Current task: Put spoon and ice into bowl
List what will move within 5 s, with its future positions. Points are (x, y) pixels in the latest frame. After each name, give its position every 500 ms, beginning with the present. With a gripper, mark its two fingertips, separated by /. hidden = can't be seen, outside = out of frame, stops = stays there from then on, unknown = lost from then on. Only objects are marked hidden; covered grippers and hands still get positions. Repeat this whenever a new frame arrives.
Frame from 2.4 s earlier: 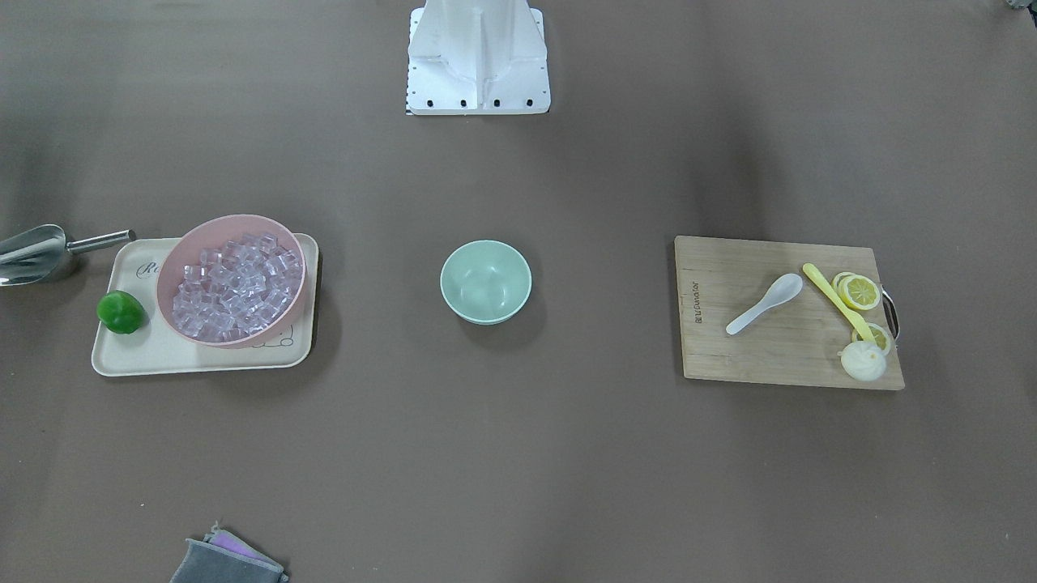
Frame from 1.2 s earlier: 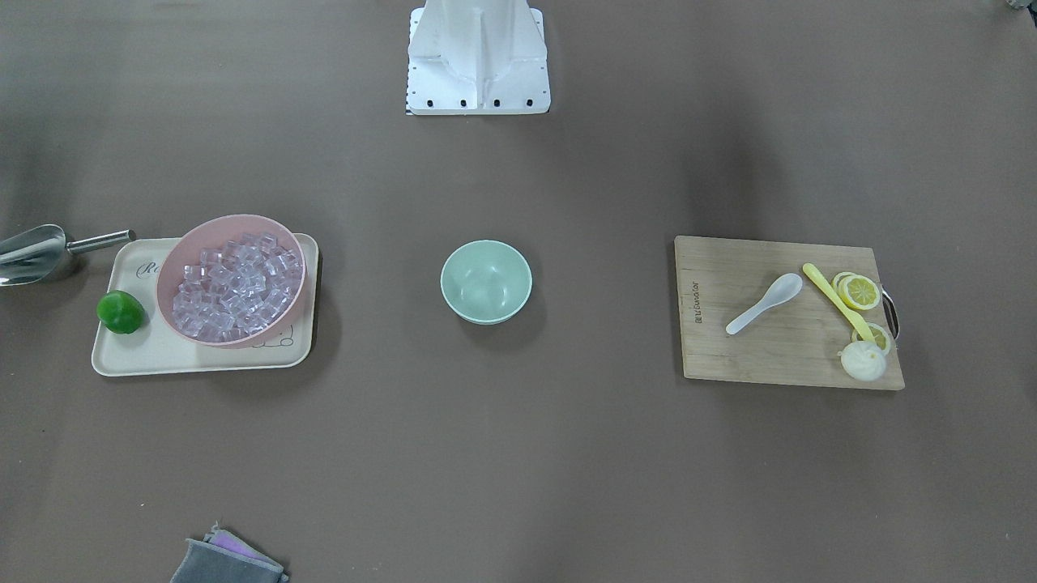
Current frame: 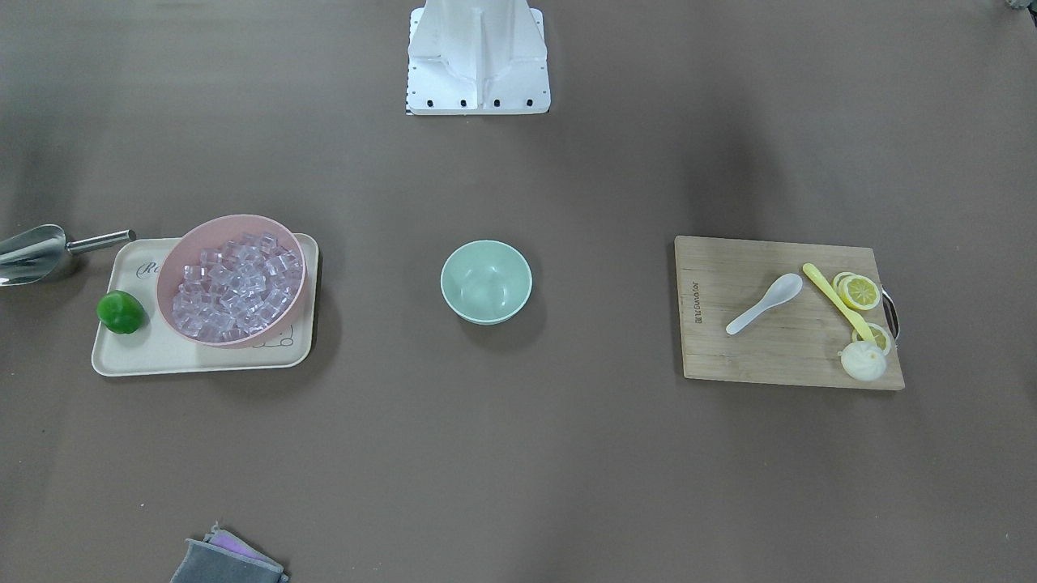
white ceramic spoon: (766, 303) (766, 303) (766, 303) (766, 303) (766, 303) (766, 303) (765, 304) (731, 303) (650, 305) (557, 309) (487, 312)
robot's left gripper: outside outside (1031, 250)/(971, 228) (918, 289)/(859, 257) (820, 321)/(771, 288) (780, 322)/(742, 293) (764, 316)/(749, 305) (732, 310)/(723, 303) (624, 301)/(614, 294) (524, 313)/(514, 307) (489, 316)/(479, 309)
robot's right gripper: outside outside outside outside (27, 249)/outside (106, 249)/(36, 282) (135, 250)/(67, 283) (150, 250)/(82, 281) (209, 251)/(145, 280) (249, 251)/(191, 281) (257, 258)/(201, 286)

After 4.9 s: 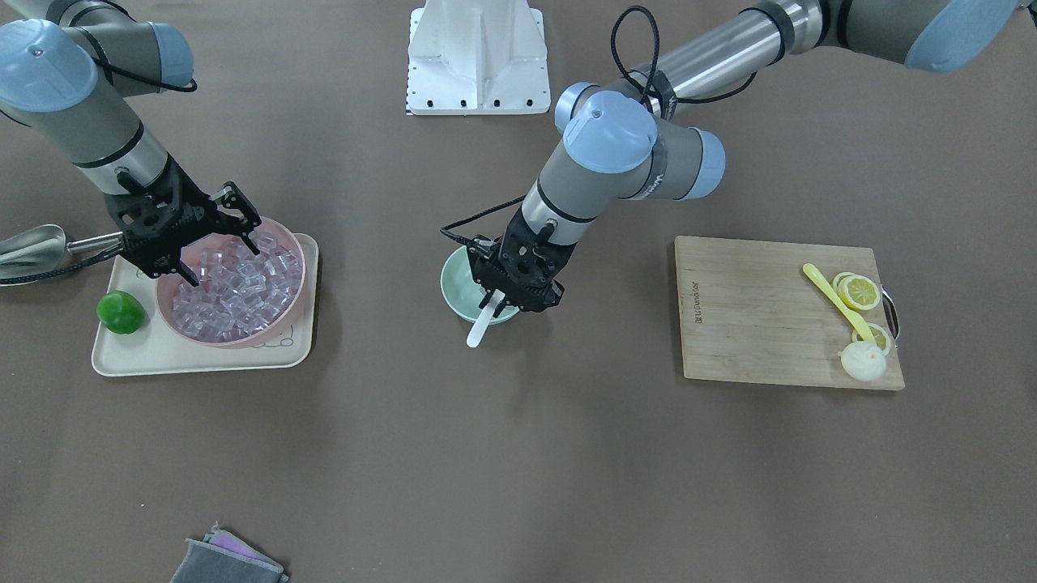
white ceramic spoon: (493, 311) (472, 315) (472, 312) (478, 305) stops
clear ice cube: (230, 301) (230, 301) (230, 301) (230, 301) (228, 299) (226, 296) (297, 277) (445, 243) (475, 269) (481, 280) (481, 280)
robot's left gripper: (494, 315)/(484, 309) (474, 321)/(464, 314) (476, 325)/(457, 313) (514, 333)/(460, 299) (594, 332)/(540, 297) (677, 337)/(622, 297) (853, 325)/(802, 281) (939, 303)/(891, 263) (970, 298)/(921, 261) (1007, 291)/(956, 257) outside/(1021, 238)
robot's right gripper: (256, 255)/(200, 284) (259, 270)/(205, 296) (256, 290)/(208, 312) (253, 296)/(206, 318) (246, 304)/(224, 315) (236, 303)/(218, 312) (289, 272)/(270, 281) (455, 243)/(438, 249) (495, 261)/(477, 267) (420, 263)/(359, 286) (188, 262)/(114, 286)

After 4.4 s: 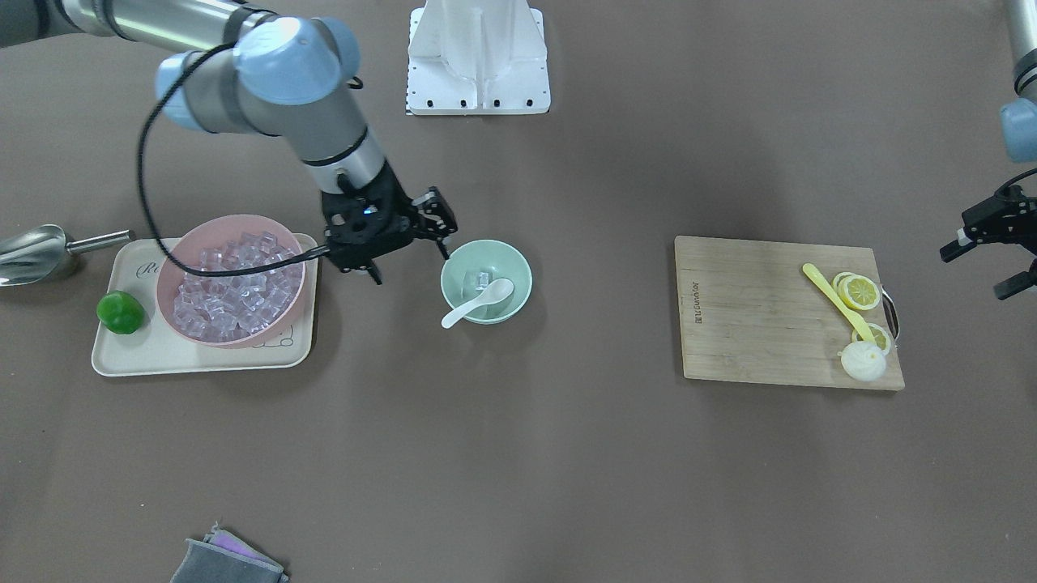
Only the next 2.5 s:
robot's left gripper: (997, 292)/(947, 258) outside/(1016, 241) outside outside outside outside
robot's right gripper: (444, 262)/(386, 284) (221, 264)/(148, 288) (0, 236)/outside outside outside outside

